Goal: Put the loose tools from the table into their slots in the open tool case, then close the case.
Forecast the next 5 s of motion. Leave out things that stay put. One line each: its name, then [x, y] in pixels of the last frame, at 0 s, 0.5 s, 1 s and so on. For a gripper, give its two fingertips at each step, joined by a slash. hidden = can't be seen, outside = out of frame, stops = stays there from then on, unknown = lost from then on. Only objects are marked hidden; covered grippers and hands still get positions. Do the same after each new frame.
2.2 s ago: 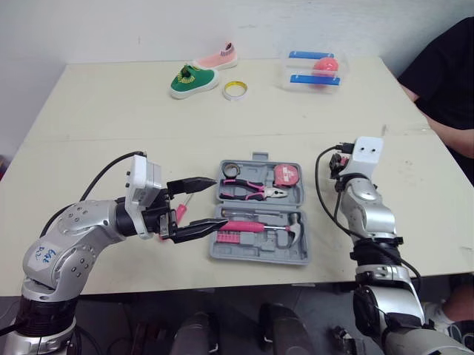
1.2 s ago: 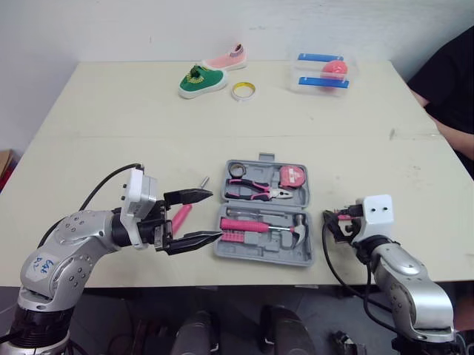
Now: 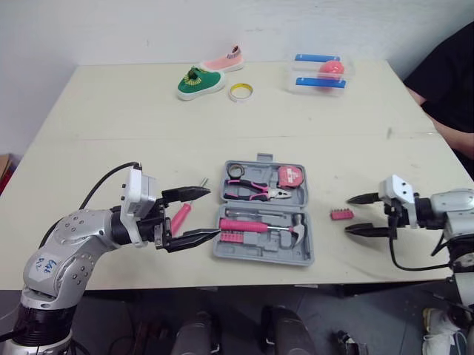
pink screwdriver bit holder: [342, 214] [342, 214] [341, 216] [319, 224] [296, 231] [277, 238] [270, 239] [265, 239] stops
left gripper: [211, 191]/[221, 231] [207, 196]/[216, 236] [207, 198]/[214, 240] [207, 201]/[214, 243] [208, 204]/[214, 246] [209, 208]/[214, 250] [209, 213]/[215, 255] stops
right gripper: [344, 229]/[346, 201] [338, 230]/[338, 202] [339, 222]/[341, 211] [318, 230]/[319, 217] [296, 237]/[297, 224] [277, 244]/[278, 230] [270, 245]/[270, 231] [264, 244]/[265, 231] [265, 248]/[262, 226] [267, 250]/[261, 221] [265, 246]/[262, 231]

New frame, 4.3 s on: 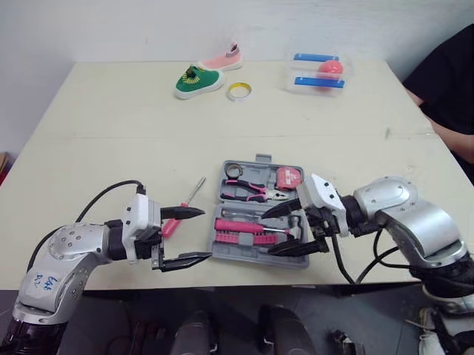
pink-handled screwdriver: [184, 209] [184, 209] [184, 209] [184, 209] [184, 209] [184, 209] [185, 207] [191, 198] [196, 189] [233, 219] [261, 248]
left gripper: [206, 212]/[213, 254] [206, 213]/[213, 255] [205, 214]/[213, 255] [181, 212]/[192, 249] [79, 207]/[110, 226] [63, 214]/[98, 228] [147, 192]/[172, 209] [163, 190]/[181, 205] [180, 189]/[190, 201] [216, 214]/[221, 228] [247, 240]/[249, 254]
right gripper: [267, 252]/[261, 217] [265, 247]/[262, 227] [263, 243]/[263, 236] [280, 240]/[283, 230] [361, 220]/[376, 186] [387, 213]/[409, 183] [337, 219]/[345, 178] [339, 230]/[346, 188] [341, 241]/[347, 199] [340, 250]/[344, 207] [338, 260]/[339, 216]

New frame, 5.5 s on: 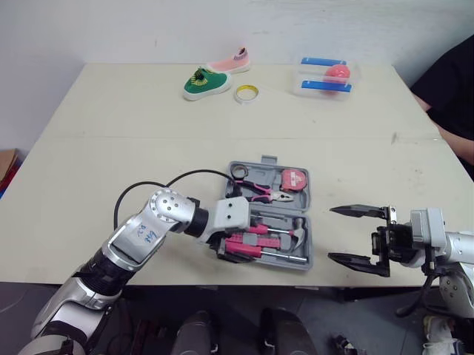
pink screwdriver bit holder: [264, 242] [264, 242] [264, 242] [264, 242] [264, 242] [264, 242] [262, 240] [256, 234] stops
pink-handled screwdriver: [262, 253] [261, 253] [261, 253] [261, 253] [261, 253] [261, 253] [255, 251] [249, 245] stops
grey plastic tool case: [261, 215] [261, 215] [261, 215] [261, 215] [261, 215] [261, 215] [258, 213] [250, 208] stops
left gripper: [250, 244]/[253, 260] [264, 219]/[261, 237] [263, 238]/[261, 248] [260, 236]/[260, 240] [228, 191]/[227, 196] [217, 201]/[217, 203] [220, 201]/[220, 204] [207, 199]/[207, 201] [168, 186]/[181, 193] [124, 172]/[152, 183] [177, 176]/[190, 183]
right gripper: [327, 254]/[329, 210] [327, 251]/[330, 208] [329, 256]/[333, 214] [334, 255]/[338, 216] [331, 238]/[339, 208] [319, 225]/[321, 218] [298, 214]/[299, 211] [287, 203]/[287, 200] [307, 192]/[317, 185] [333, 181]/[356, 169] [300, 192]/[310, 185]

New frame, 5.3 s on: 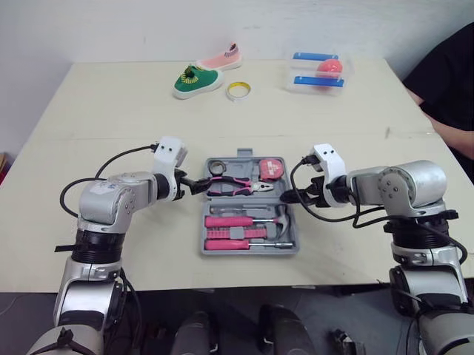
pink screwdriver bit holder: [255, 233] [254, 232] [253, 231] [249, 227] [245, 221] hidden hidden hidden hidden hidden hidden
pink-handled screwdriver: [247, 244] [247, 243] [246, 243] [241, 237] [236, 231] hidden hidden hidden hidden hidden hidden
grey plastic tool case: [248, 207] [247, 205] [246, 205] [244, 198] [243, 190] [244, 200] [247, 216] [249, 225] [249, 225] [245, 216] [241, 205]
left gripper: [210, 179]/[213, 183] [211, 182]/[213, 185] [213, 183]/[216, 186] [209, 173]/[212, 177] [203, 161]/[208, 165] [179, 167]/[188, 175] [152, 179]/[164, 190] [153, 186]/[165, 197] [198, 187]/[202, 192] [204, 202]/[204, 206] [194, 208]/[194, 211]
right gripper: [280, 199]/[281, 195] [278, 188]/[280, 185] [277, 184]/[278, 180] [278, 181]/[280, 177] [280, 177]/[283, 174] [295, 195]/[299, 188] [313, 219]/[319, 206] [316, 239]/[321, 225] [293, 253]/[295, 247] [274, 240]/[275, 237] [273, 218]/[274, 214]

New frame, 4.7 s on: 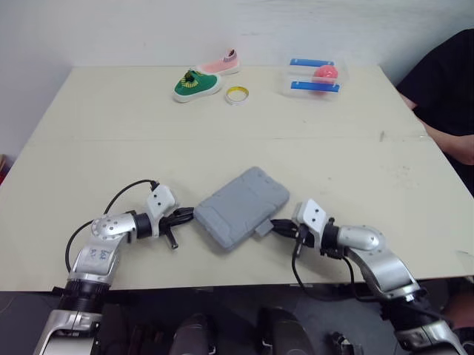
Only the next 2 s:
grey plastic tool case: [241, 209] [240, 203] [240, 203] [236, 203] [232, 203]
left gripper: [197, 209]/[197, 213] [192, 207]/[193, 210] [249, 185]/[250, 188] [249, 190]/[250, 193] [250, 195]/[251, 198]
right gripper: [268, 225]/[269, 221] [277, 213]/[278, 210] [278, 223]/[279, 220] [267, 220]/[268, 218] [256, 218]/[257, 215]

